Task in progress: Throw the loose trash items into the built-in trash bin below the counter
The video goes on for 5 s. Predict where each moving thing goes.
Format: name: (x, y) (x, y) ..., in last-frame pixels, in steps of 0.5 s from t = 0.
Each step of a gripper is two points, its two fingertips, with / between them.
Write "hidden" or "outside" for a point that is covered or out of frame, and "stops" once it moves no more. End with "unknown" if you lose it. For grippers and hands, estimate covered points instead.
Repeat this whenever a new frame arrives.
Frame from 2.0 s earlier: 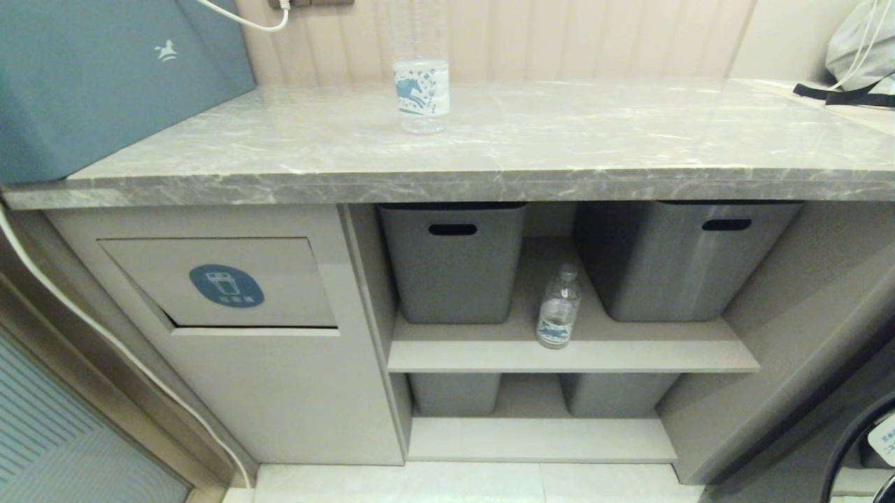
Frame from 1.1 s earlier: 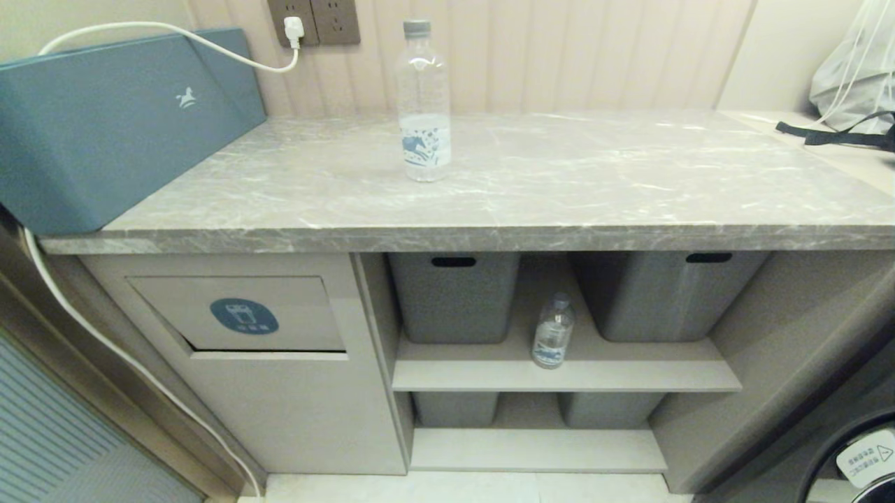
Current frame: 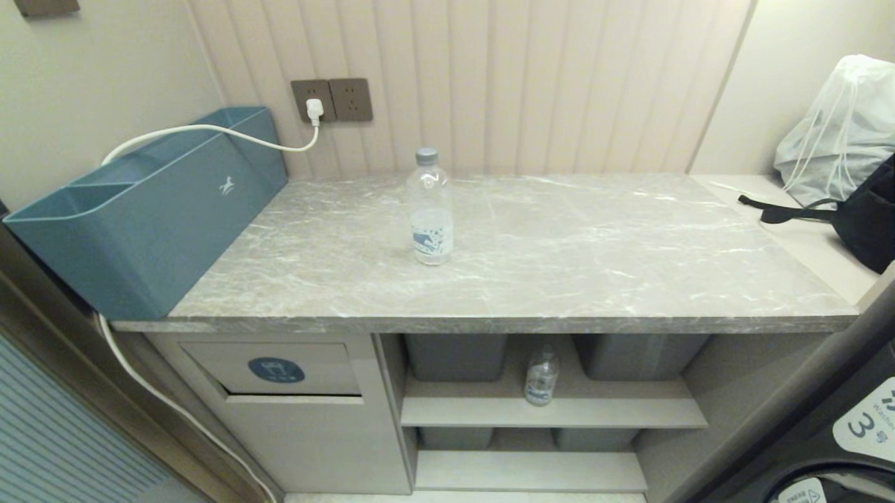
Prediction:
clear plastic water bottle: (429, 211) (431, 214) (430, 213) (429, 212) (429, 212) (429, 212) (427, 210) (418, 194) (362, 170) (255, 170) (150, 243)
clear plastic water bottle: (541, 376) (541, 377) (541, 377) (541, 377) (541, 377) (541, 377) (541, 377) (541, 377) (542, 374) (544, 366) (550, 348)
trash bin flap with blue sticker: (274, 367) (275, 369) (275, 369) (275, 369) (275, 369) (275, 369) (275, 369) (275, 369) (273, 365) (267, 355) (253, 333)
robot's left gripper: outside (14, 404)/(33, 413) (257, 226)/(300, 243) (377, 196)/(424, 216) (409, 199)/(457, 219) (415, 194)/(463, 213) (425, 192)/(457, 205) (421, 181)/(446, 188) (386, 148)/(415, 155) (263, 155)/(299, 162) (145, 227)/(185, 229)

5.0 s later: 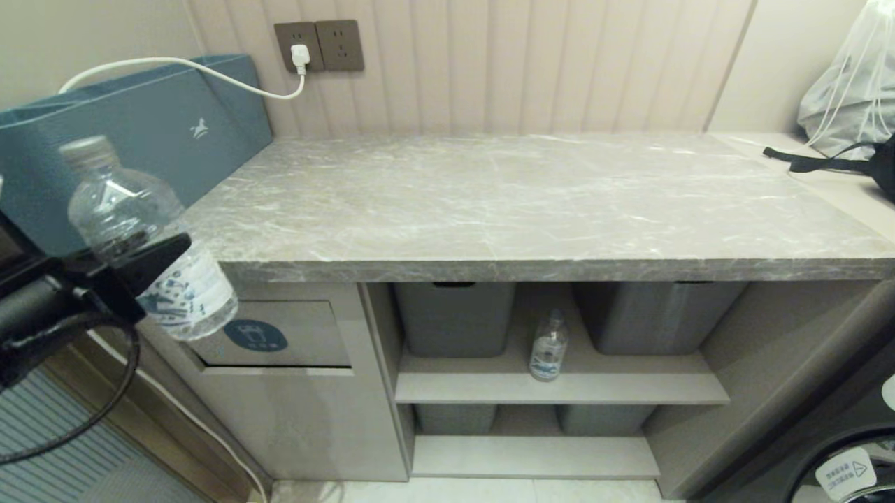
clear plastic water bottle: (150, 243) (141, 326) (172, 327) (213, 308) (229, 294) (242, 288) hidden hidden hidden hidden hidden
clear plastic water bottle: (550, 348) (555, 323) (557, 315) stops
trash bin flap with blue sticker: (253, 333) (234, 301) (229, 286) (226, 275) (229, 263) (231, 257) (232, 252) (230, 261) (227, 271) (224, 282) (224, 282)
robot's left gripper: (145, 227)/(185, 229) (135, 322)/(155, 298) (163, 339)/(159, 302) (219, 314)/(210, 283) (238, 299)/(229, 272) (244, 302)/(234, 258) (249, 301)/(239, 252) (237, 330)/(230, 286) (191, 313)/(191, 310) (226, 349)/(227, 348) (349, 393)/(351, 394)

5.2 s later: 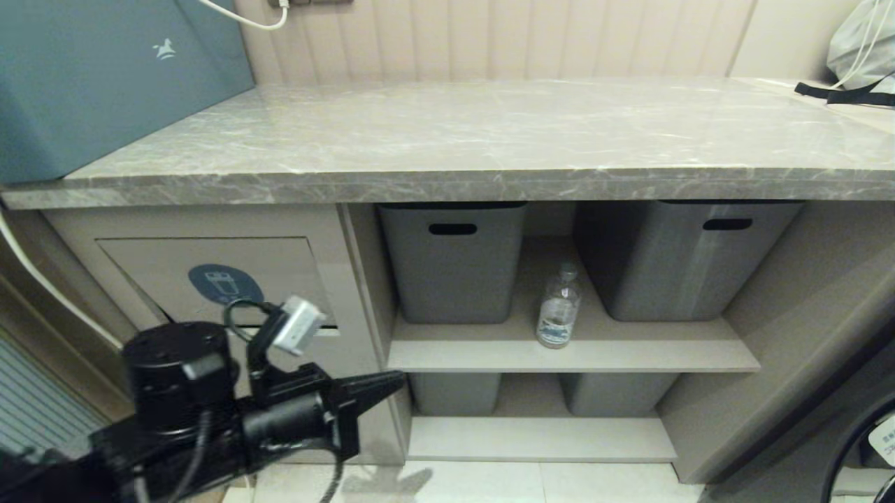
robot's left gripper: (403, 371)/(405, 372) (537, 335)/(539, 336) (568, 318)/(570, 319) (573, 311)/(575, 312) (566, 323)/(568, 324) (505, 352)/(507, 353) (443, 328)/(445, 328) (433, 314)/(435, 314) (425, 331)/(427, 332) (422, 342)/(424, 343) (398, 374)/(400, 375)
robot's right gripper: outside outside outside outside outside outside (698, 350)/(700, 349) (618, 348)/(636, 343) (583, 341)/(618, 329) (562, 311)/(604, 299) (551, 303)/(594, 290)

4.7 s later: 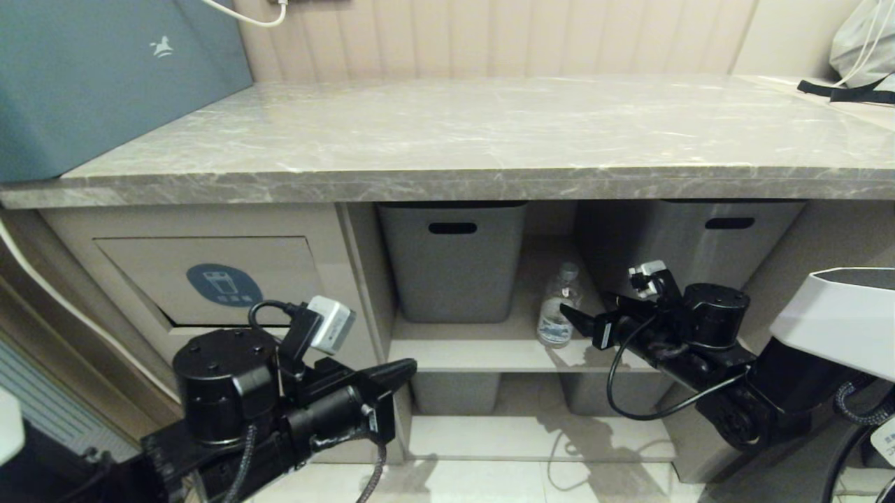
clear plastic water bottle: (558, 309) (558, 309) (558, 309) (558, 309) (560, 309) (549, 326) (524, 343) (512, 344) (517, 345) (520, 346) (521, 355)
robot's left gripper: (415, 359)/(417, 360) (387, 381)/(389, 382) (382, 383)/(385, 384) (382, 384)/(384, 385) (378, 392)/(380, 393) (397, 413)/(399, 415) (452, 433)/(454, 435) (503, 380)/(505, 382) (498, 368)/(513, 378) (475, 359)/(517, 386) (477, 354)/(528, 387)
robot's right gripper: (557, 307)/(599, 295) (547, 302)/(590, 290) (540, 295)/(582, 284) (533, 294)/(574, 283) (540, 294)/(564, 288) (535, 310)/(555, 310) (501, 322)/(521, 320) (487, 324)/(507, 321) (491, 324)/(512, 320) (494, 325)/(514, 322) (491, 340)/(510, 333)

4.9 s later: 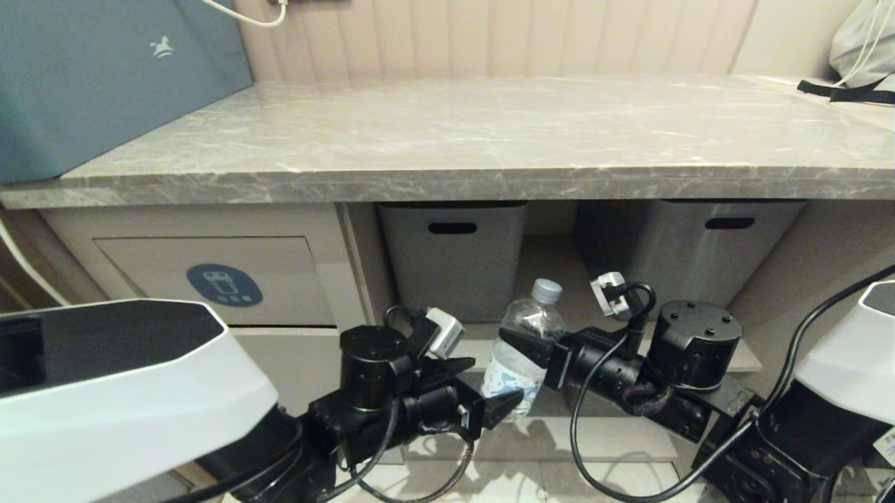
clear plastic water bottle: (523, 354) (511, 361) (511, 363) (499, 356) (468, 341) (439, 387) (366, 418) (196, 386) (86, 378) (82, 380) (98, 366)
robot's left gripper: (475, 355)/(526, 388) (485, 354)/(540, 389) (499, 353)/(537, 376) (489, 348)/(521, 366) (470, 346)/(498, 361) (440, 392)/(468, 411) (380, 422)/(411, 442) (218, 387)/(253, 385) (124, 387)/(156, 365) (132, 392)/(148, 358) (157, 370)/(158, 333)
robot's right gripper: (493, 336)/(512, 330) (472, 355)/(491, 345) (468, 367)/(488, 355) (464, 379)/(493, 360) (472, 385)/(506, 364) (545, 371)/(547, 371) (661, 358)/(663, 358) (849, 342)/(852, 342) outside outside outside

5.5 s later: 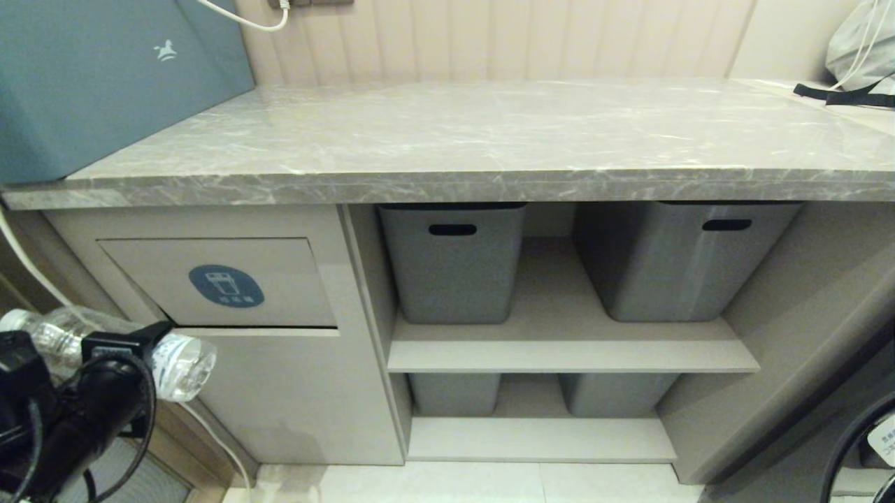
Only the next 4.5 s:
clear plastic water bottle: (112, 352) (162, 326) (208, 303) (227, 290) hidden hidden hidden hidden hidden hidden
trash bin flap with blue sticker: (224, 282) (224, 282) (227, 270) (230, 261) (228, 265) (224, 275) stops
robot's left gripper: (163, 357)/(164, 320) (202, 335)/(198, 302) (251, 301)/(246, 273) (268, 300)/(261, 261) (270, 305)/(262, 258) (269, 306)/(261, 255) (243, 339)/(236, 289) (211, 342)/(212, 340) (209, 431)/(211, 430) outside

